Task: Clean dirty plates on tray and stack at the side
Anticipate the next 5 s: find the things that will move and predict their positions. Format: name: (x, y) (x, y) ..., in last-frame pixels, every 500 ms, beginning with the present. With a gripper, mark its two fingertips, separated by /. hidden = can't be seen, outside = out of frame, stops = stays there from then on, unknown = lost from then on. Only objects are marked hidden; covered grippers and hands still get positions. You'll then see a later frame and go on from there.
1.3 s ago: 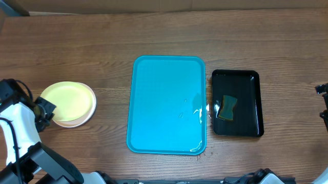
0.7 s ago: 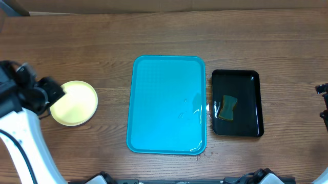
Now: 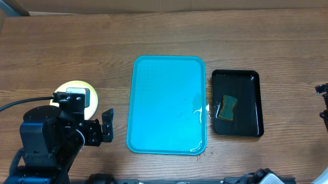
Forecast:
robot's left gripper: (78, 110)/(112, 111) (78, 109)/(112, 111) (77, 109)/(111, 111) (77, 109)/(111, 111) (77, 109)/(111, 111) (77, 109)/(111, 111) (77, 112)/(111, 113) (83, 100)/(115, 102) (95, 104)/(123, 108) (103, 107)/(128, 110) (103, 107)/(128, 110)
robot's right gripper: (319, 89)/outside (318, 89)/outside (248, 80)/(275, 90) (243, 102)/(269, 102) (240, 104)/(265, 102) (240, 105)/(264, 104) stops

